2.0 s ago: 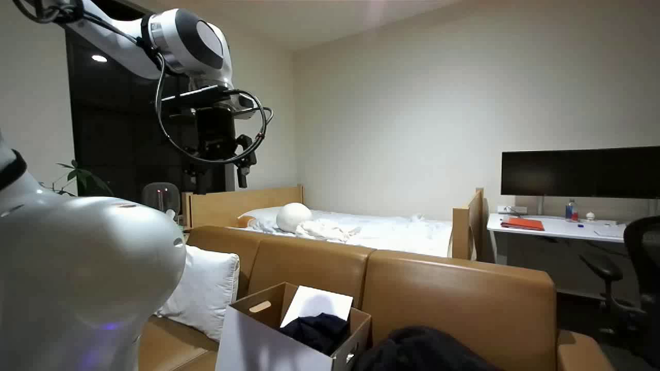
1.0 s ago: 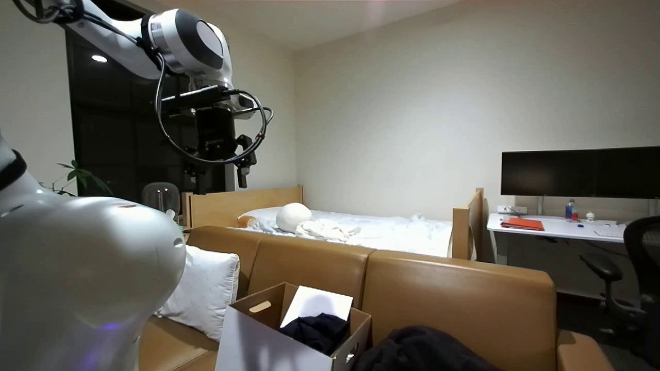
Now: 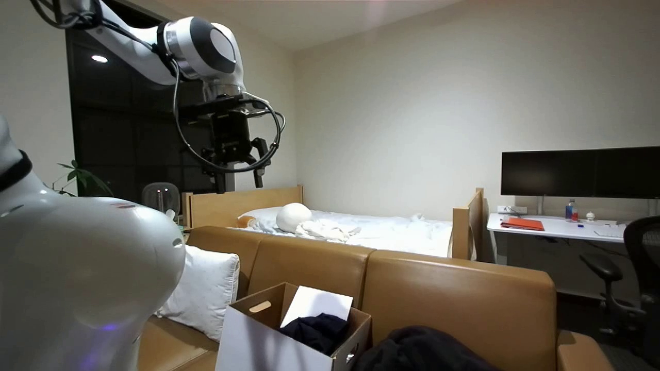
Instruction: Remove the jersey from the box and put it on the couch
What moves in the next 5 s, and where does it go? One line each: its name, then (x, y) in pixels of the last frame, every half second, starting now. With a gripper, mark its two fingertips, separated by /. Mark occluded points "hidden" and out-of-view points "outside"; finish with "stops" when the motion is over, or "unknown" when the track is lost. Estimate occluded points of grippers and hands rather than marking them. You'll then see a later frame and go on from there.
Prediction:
gripper: (257, 188)/(222, 194) (295, 196)/(266, 199) (301, 204)/(273, 206) (300, 212)/(273, 216) (322, 255)/(296, 258) (321, 261)/(295, 263) (312, 306)/(286, 307) (309, 347)/(283, 346) (294, 344)/(280, 341) (277, 335)/(276, 335) (281, 315)/(281, 314)

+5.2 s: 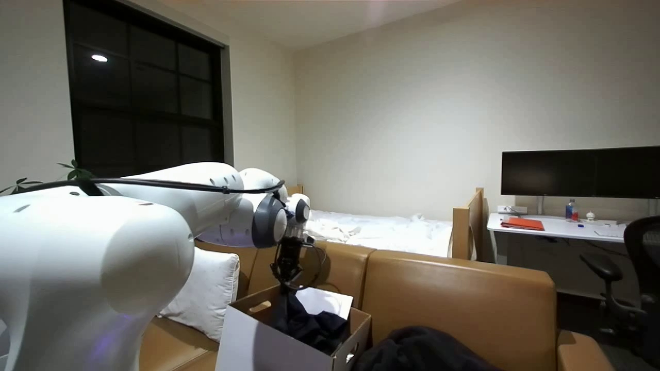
dark navy jersey: (308, 329) (300, 311) (296, 293) (304, 280) (311, 268) (326, 255) (365, 243) (405, 231) (455, 228) (473, 228) (482, 224)
gripper: (283, 294)/(282, 294) (278, 251)/(278, 251) (280, 215)/(280, 215) (292, 168)/(292, 168) (316, 150)/(316, 150) (327, 132)/(327, 132) (353, 88)/(353, 88) (413, 60)/(413, 60) (474, 48)/(474, 48) (497, 51)/(498, 51) (493, 41)/(493, 41)

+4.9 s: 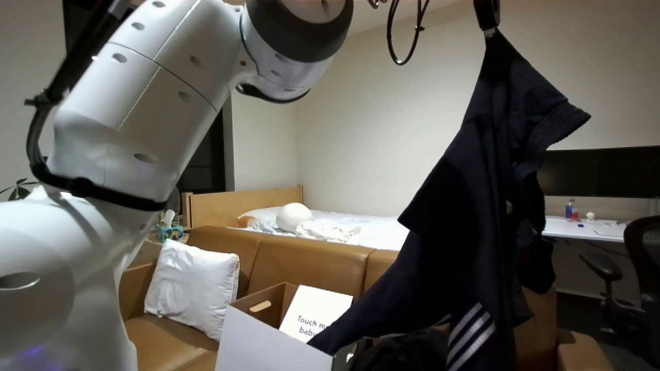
dark navy jersey: (476, 229) (500, 213) (547, 227) (559, 232) (544, 229) (493, 282) (464, 317) (412, 349) (405, 357) stops
gripper: (494, 49)/(494, 49) (527, 17)/(527, 16) outside outside (579, 23)/(580, 23) (505, 133)/(505, 133) (464, 207)/(464, 207) (455, 250)/(459, 254) (448, 246)/(460, 256) (453, 213)/(469, 224) (495, 184)/(514, 188)

